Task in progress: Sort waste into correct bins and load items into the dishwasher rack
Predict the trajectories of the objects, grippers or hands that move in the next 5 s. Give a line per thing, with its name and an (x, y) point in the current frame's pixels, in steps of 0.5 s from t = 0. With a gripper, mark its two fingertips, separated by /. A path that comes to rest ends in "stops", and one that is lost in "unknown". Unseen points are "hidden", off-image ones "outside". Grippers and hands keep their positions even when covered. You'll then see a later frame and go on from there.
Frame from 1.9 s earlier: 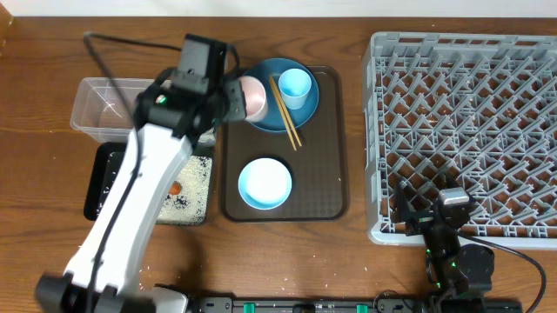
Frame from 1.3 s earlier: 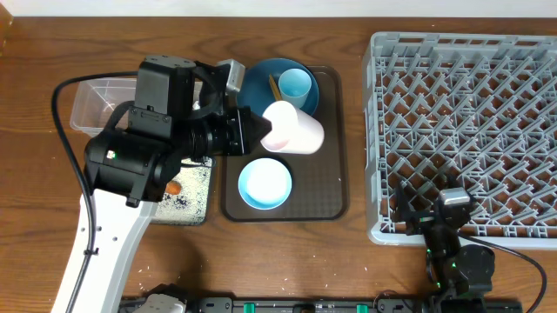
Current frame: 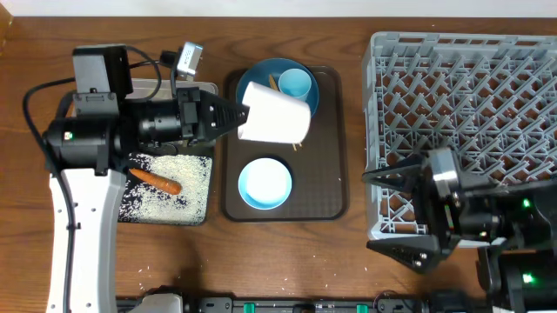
pink cup: (273, 115) (293, 136) (314, 153) (317, 155) (319, 155) (319, 152) (324, 149) (335, 146) (350, 140) (370, 136) (419, 140)
robot's left gripper: (253, 114)/(253, 113) (276, 130)/(276, 131) (294, 142)/(294, 142) (297, 145)/(297, 146) (299, 147)/(300, 147) (300, 147)/(301, 148) (295, 142)/(297, 144) (286, 134)/(289, 135) (284, 133)/(287, 134) (277, 134)/(283, 135) (246, 124)/(272, 127)
robot's right gripper: (369, 243)/(361, 183) (364, 212)/(357, 161) (348, 207)/(338, 156) (334, 202)/(323, 154) (330, 183)/(324, 153) (329, 180)/(324, 152) (336, 176)/(331, 149) (347, 168)/(343, 147) (362, 159)/(360, 145) (368, 146)/(379, 146) (411, 150)/(434, 157)

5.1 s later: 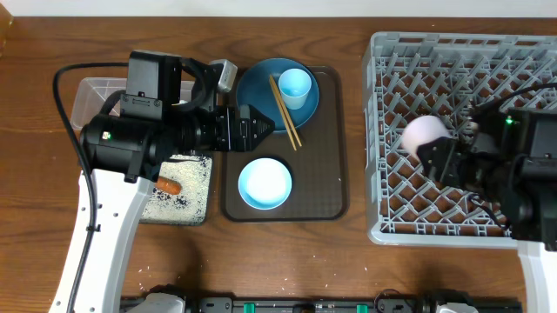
pink cup: (428, 141) (442, 162) (430, 166) (421, 170) (417, 177) (413, 183) (407, 187) (402, 190) stops
robot's left gripper: (240, 122)/(272, 126) (235, 121)/(272, 125) (234, 121)/(273, 126) (234, 121)/(273, 126) (234, 121)/(273, 126) (234, 121)/(273, 126) (234, 121)/(273, 126) (234, 121)/(273, 126) (234, 121)/(273, 126) (234, 121)/(273, 126) (236, 103)/(275, 110)
robot's right gripper: (423, 152)/(447, 159) (433, 168)/(460, 176) (422, 169)/(448, 175) (412, 176)/(438, 181) (413, 179)/(439, 184) (406, 186)/(430, 192) (400, 189)/(430, 196) (394, 188)/(437, 198) (401, 186)/(444, 197) stops

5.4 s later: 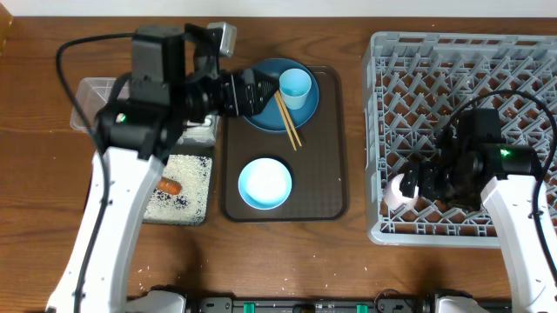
light blue cup: (294, 89) (294, 89) (294, 89) (294, 89) (294, 89) (296, 89) (300, 90) (313, 99) (326, 107) (333, 116) (336, 125)
robot's left gripper: (247, 77)/(276, 80) (257, 74)/(284, 66) (268, 81)/(291, 74) (270, 94)/(291, 86) (274, 93)/(289, 88) (279, 94)/(287, 91) (283, 86)/(284, 86) (294, 60)/(295, 60) (301, 98)/(301, 98) (307, 114)/(307, 114) (314, 122)/(314, 121)

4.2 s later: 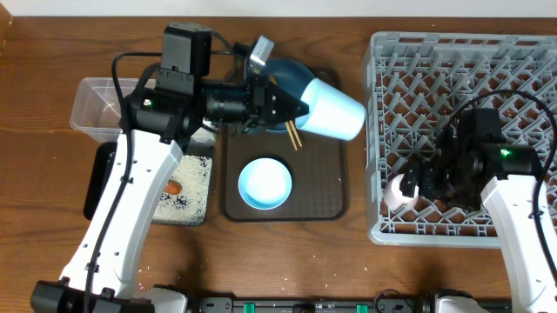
light blue cup: (331, 110) (334, 120) (337, 127) (336, 129) (345, 143) (351, 150) (357, 158) (358, 159) (363, 161) (363, 155) (373, 148)
robot's left gripper: (306, 110)/(307, 110) (310, 119)/(311, 118) (314, 123)/(314, 122) (313, 124)/(314, 124) (323, 136)/(323, 136) (337, 150)/(337, 150) (337, 150)/(337, 150) (337, 151)/(338, 151) (344, 158)/(344, 158) (344, 162)/(348, 162) (312, 135)/(323, 136)
robot's right gripper: (401, 186)/(445, 196) (401, 186)/(445, 196) (380, 182)/(411, 186) (378, 184)/(393, 158) (379, 193)/(384, 153) (379, 194)/(383, 153) (371, 200)/(370, 157) (364, 194)/(364, 162) (364, 192)/(364, 159) (364, 182)/(364, 152) (367, 167)/(380, 152)

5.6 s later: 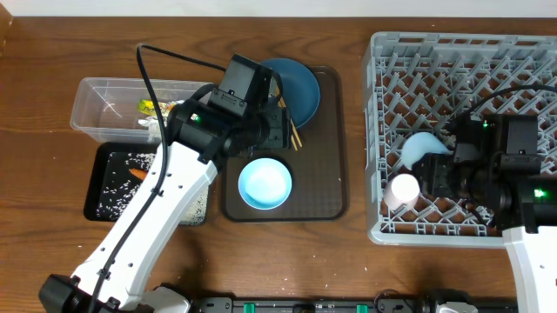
light blue cup: (426, 154) (441, 169) (455, 184) (451, 189) (446, 191) stops
robot's left gripper: (262, 127)/(290, 129) (258, 130)/(289, 131) (257, 132)/(288, 133) (256, 132)/(288, 133) (252, 132)/(292, 134) (248, 137)/(292, 139) (248, 137)/(281, 138) (249, 140)/(274, 142) (219, 124)/(246, 120) (238, 114)/(261, 104) (222, 130)/(245, 122)
robot's right gripper: (417, 169)/(445, 172) (455, 184)/(484, 195) (448, 189)/(475, 199) (438, 185)/(485, 203) (436, 178)/(481, 196) stops

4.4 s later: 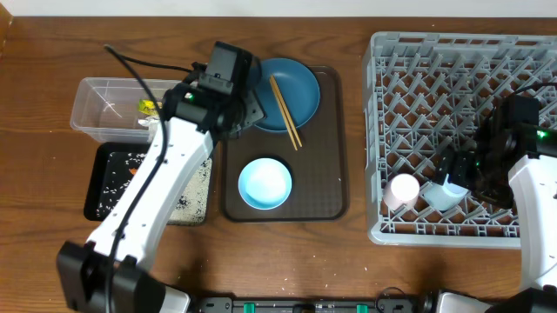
light blue bowl: (265, 183) (265, 183) (265, 183) (265, 183) (265, 183) (265, 183) (265, 183) (265, 183) (270, 179) (284, 167) (298, 155)
robot's left gripper: (232, 116)/(256, 106) (231, 130)/(254, 122) (154, 125)/(198, 104) stops
robot's right gripper: (435, 178)/(480, 196) (435, 178)/(480, 196) (435, 178)/(480, 196) (435, 175)/(480, 193) (398, 140)/(421, 166) (294, 144)/(320, 147) (215, 192)/(252, 170) (231, 201)/(256, 183) (241, 205)/(255, 195) (249, 200)/(249, 200) (256, 188)/(256, 188)

